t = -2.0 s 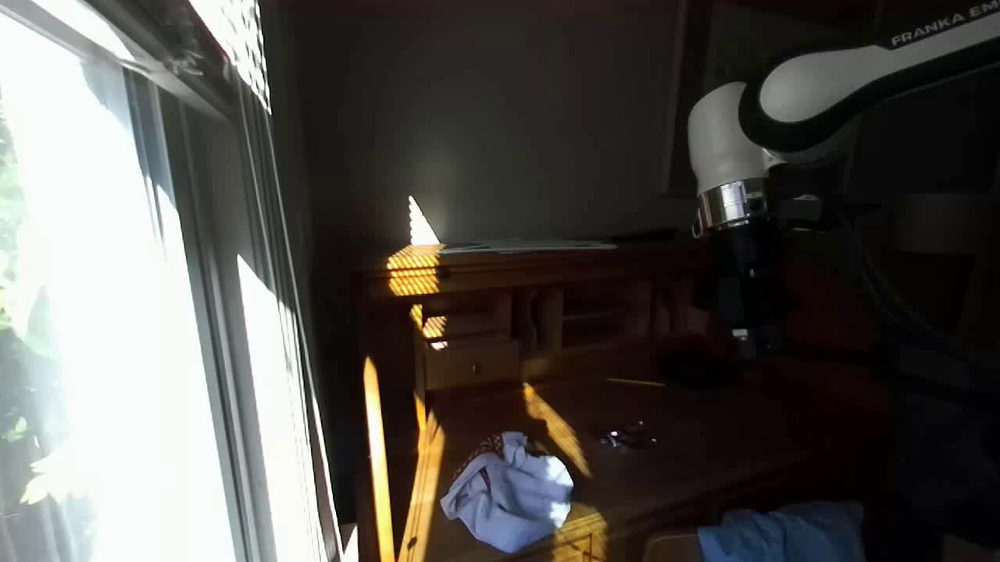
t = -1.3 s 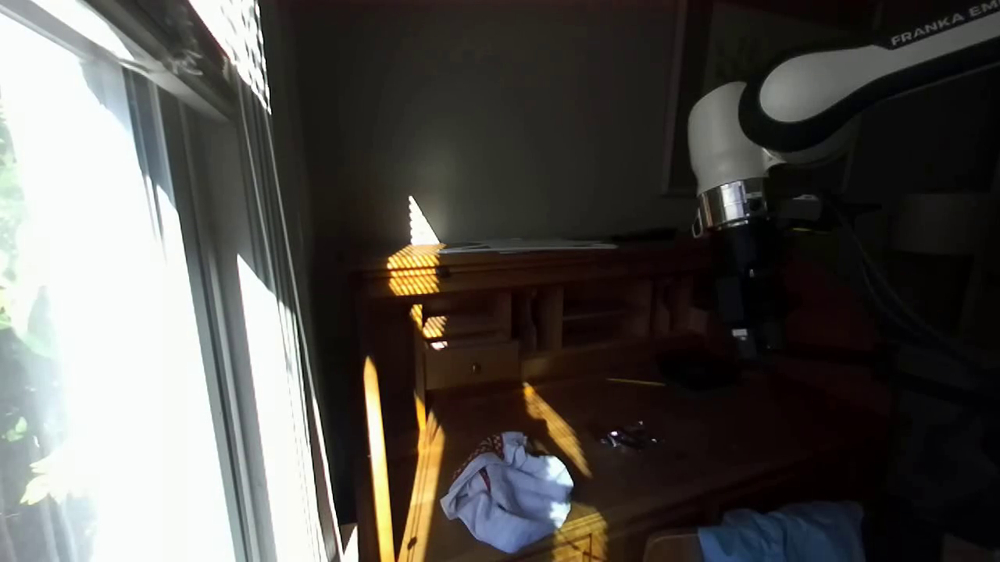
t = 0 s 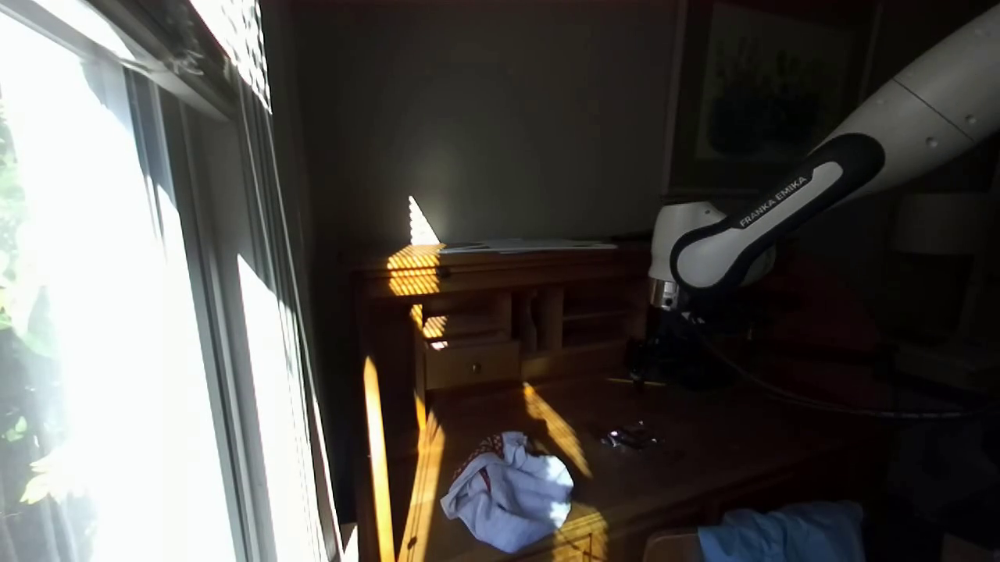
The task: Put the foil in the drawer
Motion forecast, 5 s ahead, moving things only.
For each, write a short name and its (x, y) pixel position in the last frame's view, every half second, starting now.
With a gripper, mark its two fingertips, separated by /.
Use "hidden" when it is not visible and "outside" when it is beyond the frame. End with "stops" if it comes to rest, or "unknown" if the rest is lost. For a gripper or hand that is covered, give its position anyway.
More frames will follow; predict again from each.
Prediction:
crumpled silver foil: (628, 437) (628, 437) (628, 437) (628, 437) (628, 437) (626, 437) (616, 437) (613, 437) (611, 437) (609, 436) (597, 425)
black two-finger gripper: (641, 393)/(675, 384) (641, 399)/(679, 389) (622, 406)/(666, 400) (618, 425)/(662, 422) (607, 438)/(652, 439) (600, 440)/(643, 443) (592, 439)/(634, 442) (595, 438)/(627, 441) (598, 438)/(621, 441) (599, 436)/(613, 439) (589, 422)/(602, 425)

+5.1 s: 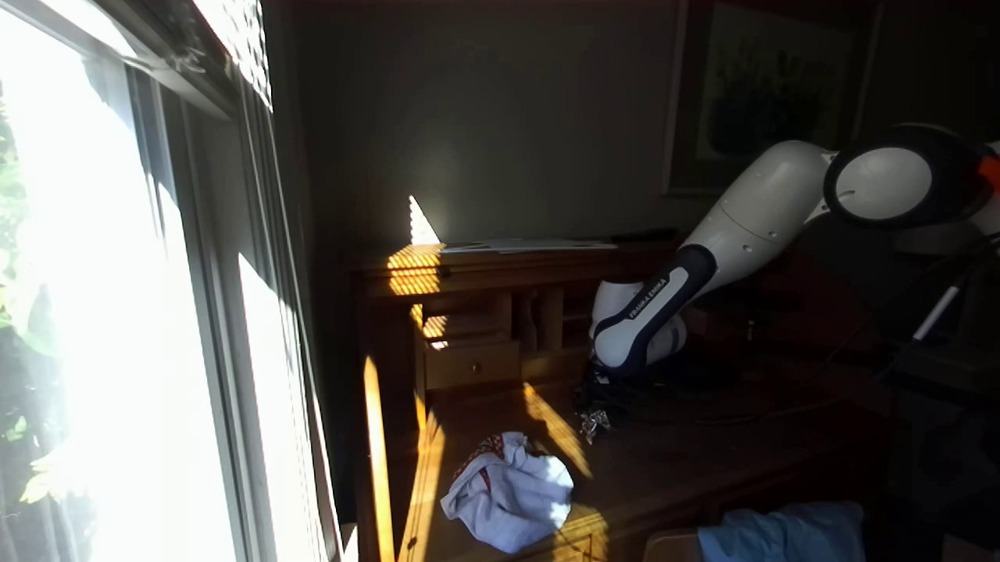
crumpled silver foil: (594, 421) (573, 373) (552, 343) (535, 321) (525, 318) (516, 322) (505, 324) (496, 323) (488, 317) (486, 316) hidden
black two-finger gripper: (586, 418)/(598, 421) (565, 369)/(578, 372) (543, 338)/(556, 341) (526, 316)/(538, 319) (516, 314)/(528, 317) (506, 317)/(519, 321) (497, 318)/(508, 322) (489, 317)/(499, 322) (483, 313)/(492, 319) (475, 314)/(502, 313) (490, 312)/(525, 309)

